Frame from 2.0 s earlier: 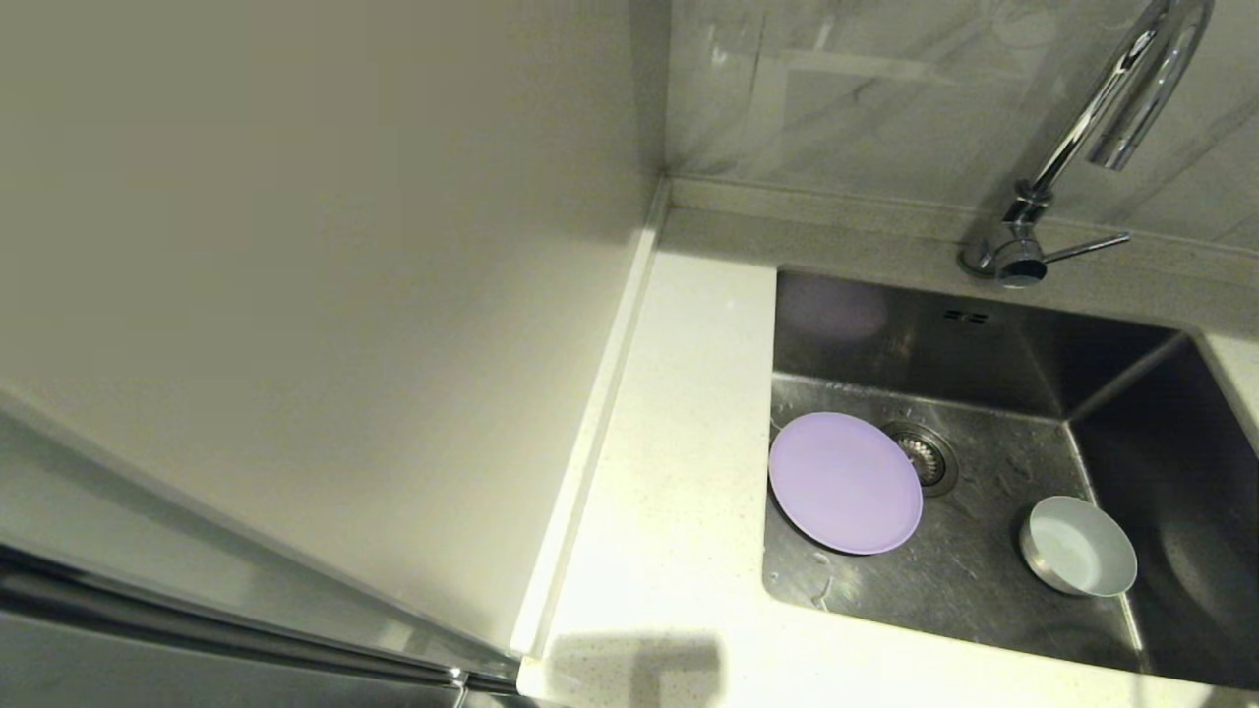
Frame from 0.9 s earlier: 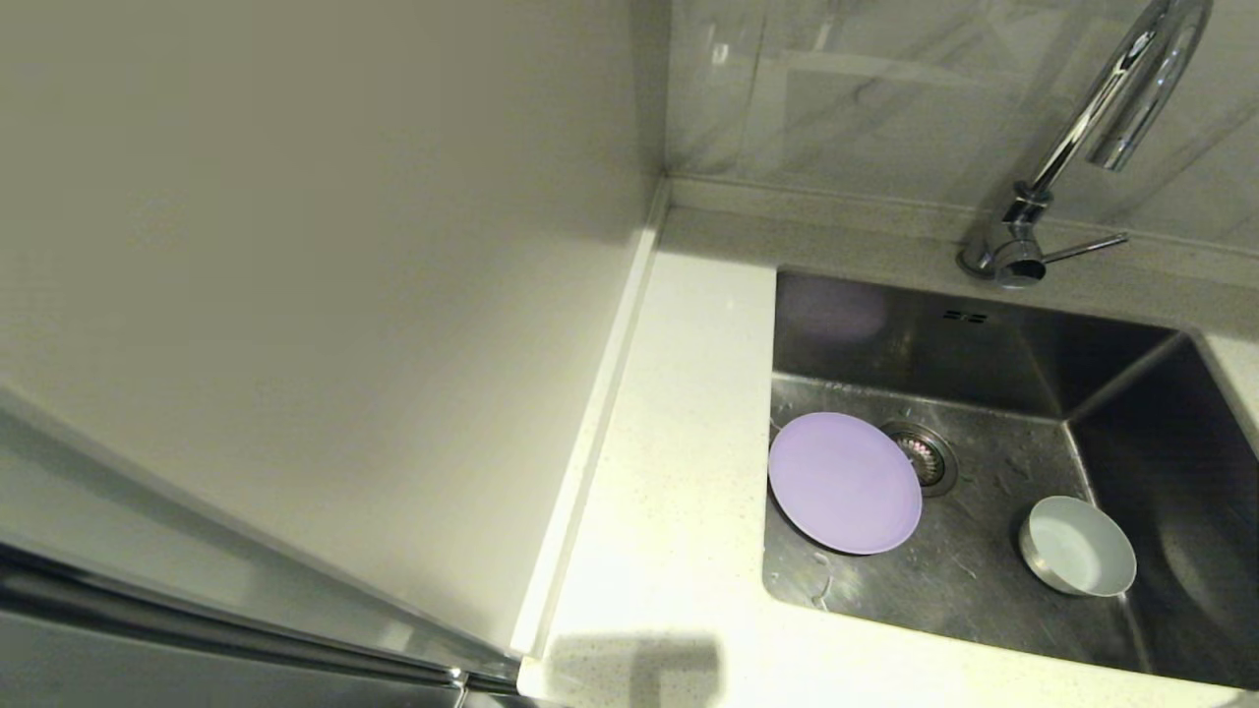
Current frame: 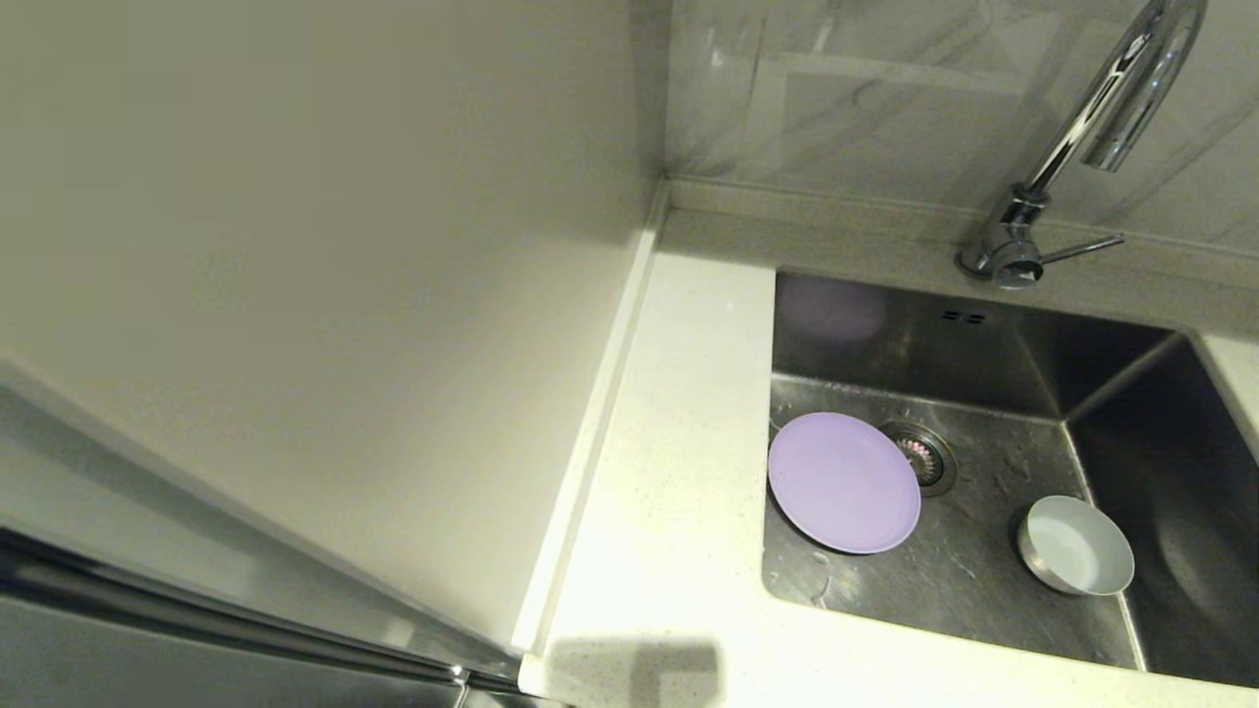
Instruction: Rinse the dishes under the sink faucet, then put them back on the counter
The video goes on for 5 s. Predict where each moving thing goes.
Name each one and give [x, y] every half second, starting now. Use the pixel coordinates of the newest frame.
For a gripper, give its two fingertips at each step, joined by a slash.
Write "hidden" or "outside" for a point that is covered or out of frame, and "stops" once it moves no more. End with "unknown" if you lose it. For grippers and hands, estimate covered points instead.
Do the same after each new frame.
robot's right gripper: outside outside outside outside [1257, 501]/outside [1126, 470]/[1220, 493] [1053, 506]/[1128, 523] [988, 530]/[1057, 540] [970, 529]/[1037, 535] [973, 528]/[1040, 534] [987, 510]/[1058, 517]

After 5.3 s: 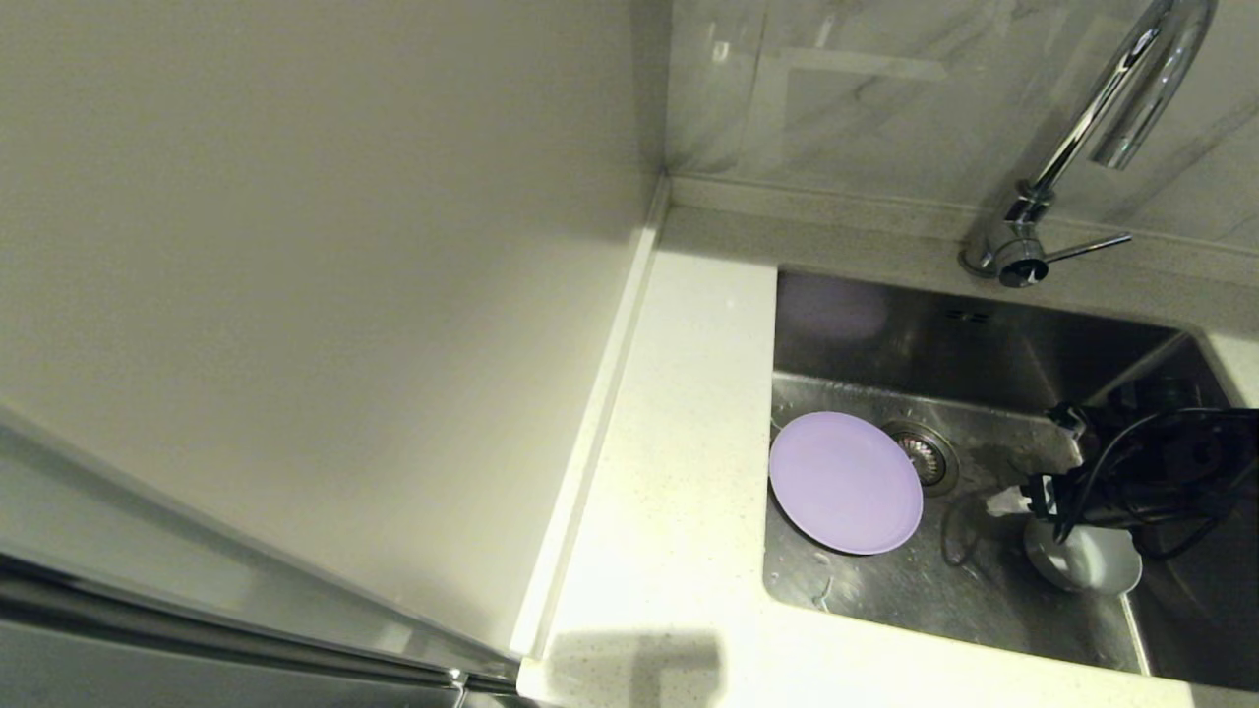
white bowl: [1084, 545] [1084, 545] [1085, 537] [1086, 529] [1101, 498] [1113, 375] [1171, 214] [1212, 141] [1230, 199] [1243, 335] [1251, 429]
robot's right gripper: [990, 507]/[1062, 515] [992, 511]/[1063, 520] [1012, 522]/[1053, 527] [1038, 519]/[1040, 520] [1063, 486]/[1065, 486] [1107, 343]/[1108, 344] outside outside outside outside outside

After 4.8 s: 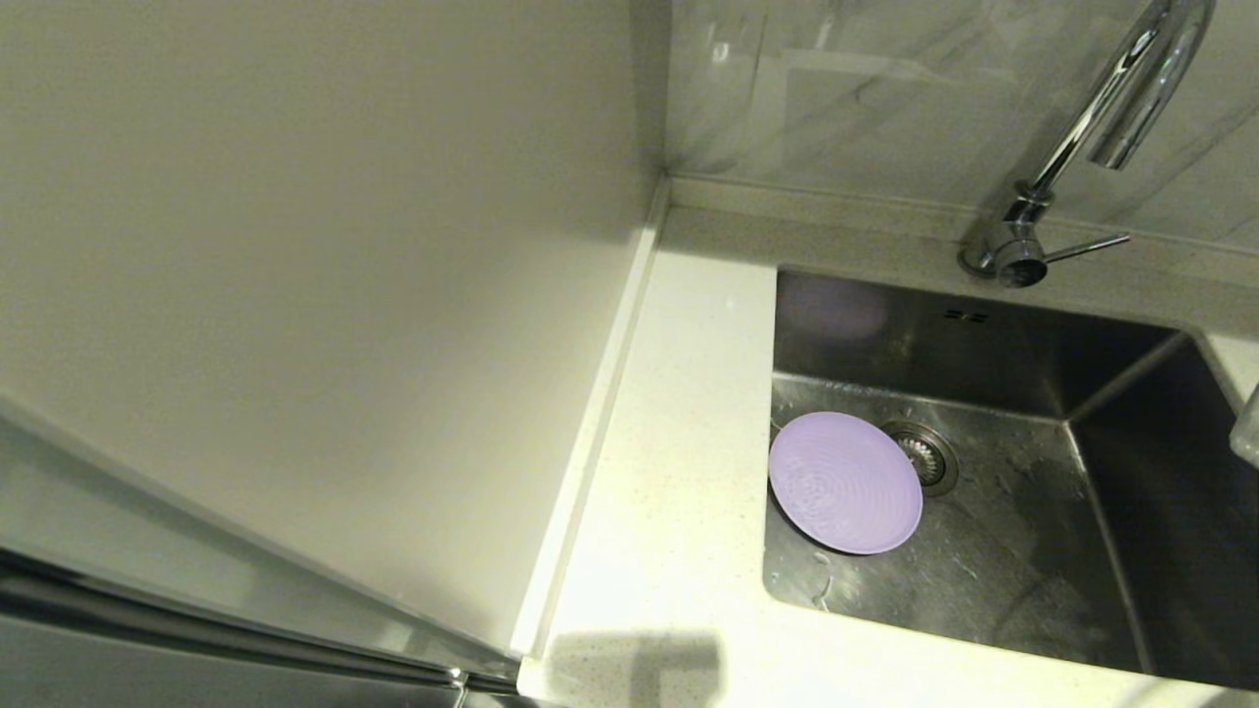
robot's right gripper: outside outside outside outside outside outside outside [1245, 382]/outside [1057, 454]/[1141, 461] [1051, 484]/[1137, 488] [1018, 484]/[1094, 490]

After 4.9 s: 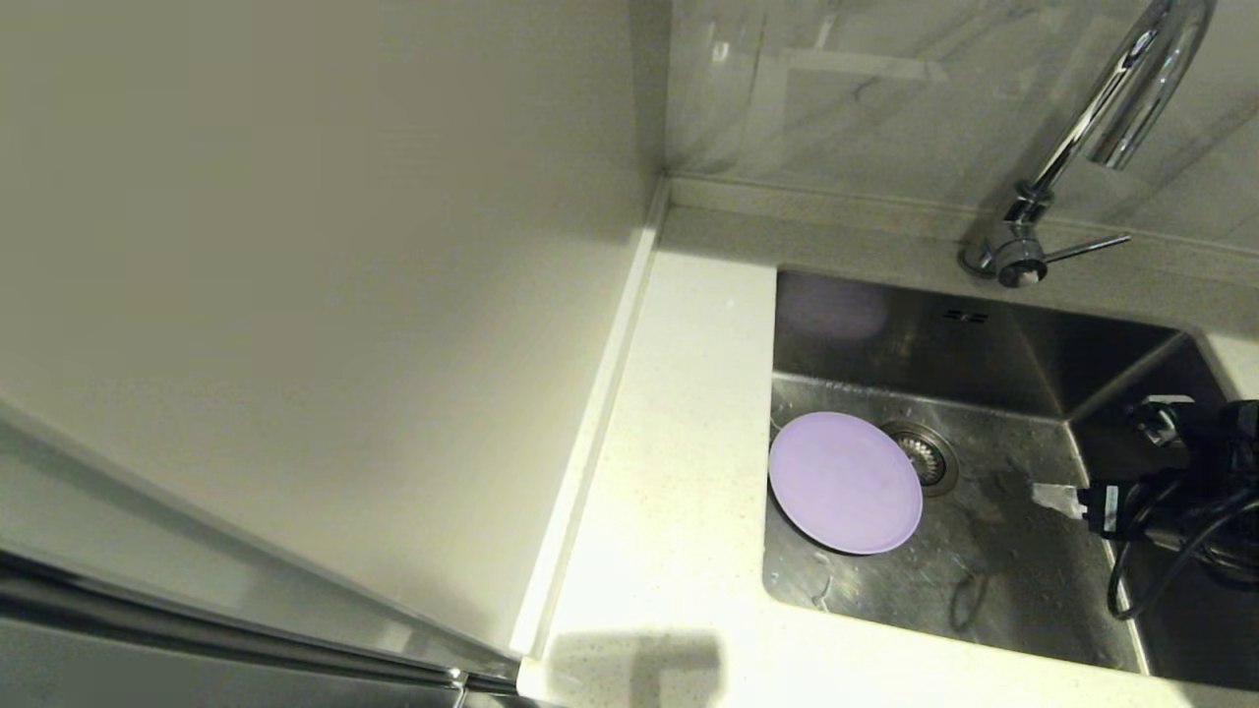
purple plate: [846, 482] [846, 482] [846, 482] [846, 482] [846, 482] [846, 482] [846, 482] [846, 483] [852, 501] [857, 518] [901, 482]
robot's right gripper: [1036, 492]/[1118, 497] [976, 478]/[1036, 485] [939, 502]/[989, 508] [906, 511]/[956, 513] [899, 508]/[950, 501] [892, 506]/[942, 500] [879, 511]/[928, 503] [873, 519]/[921, 508] [886, 518]/[909, 513] [915, 502]/[917, 501] [970, 466]/[972, 466]

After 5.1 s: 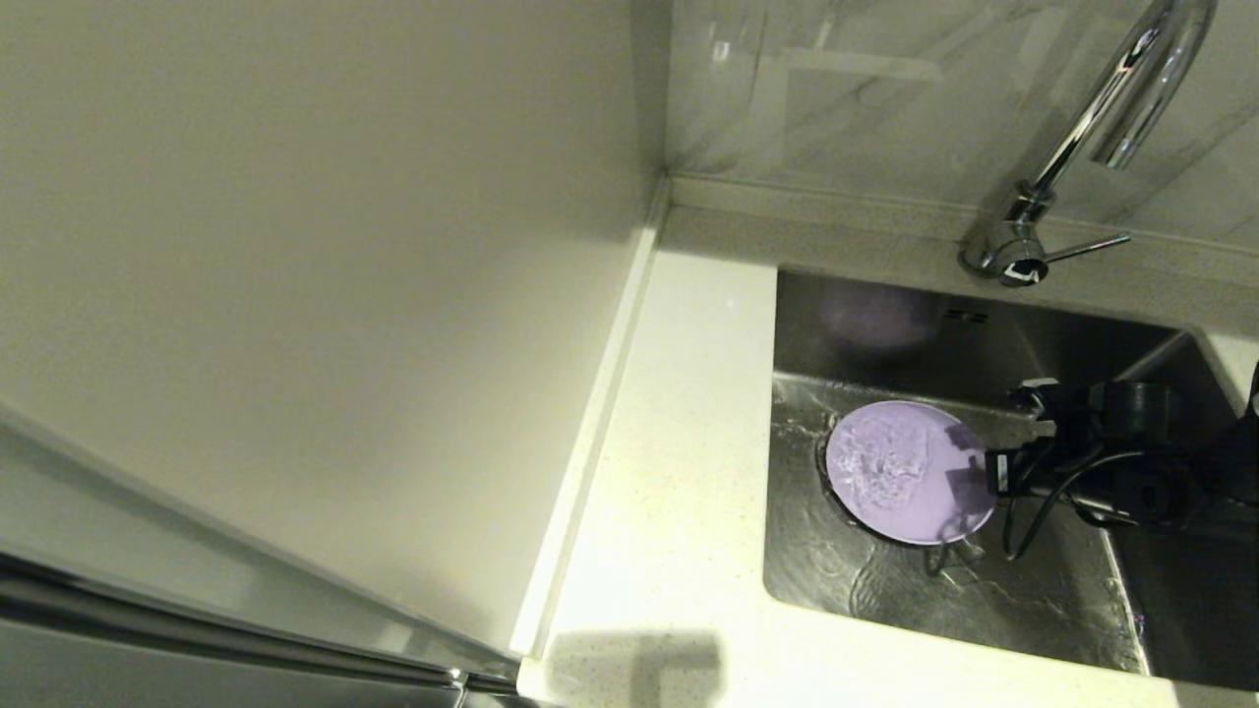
purple plate: [913, 472] [958, 461] [1003, 450] [1069, 425] [1138, 397] [1205, 370] [1236, 373] [1245, 423] hidden hidden hidden
robot's right gripper: [981, 460]/[983, 460] [1015, 444]/[1017, 444] [1081, 432]/[1083, 432] [1152, 407]/[1155, 407] [1226, 364]/[1229, 364] outside outside outside outside stops

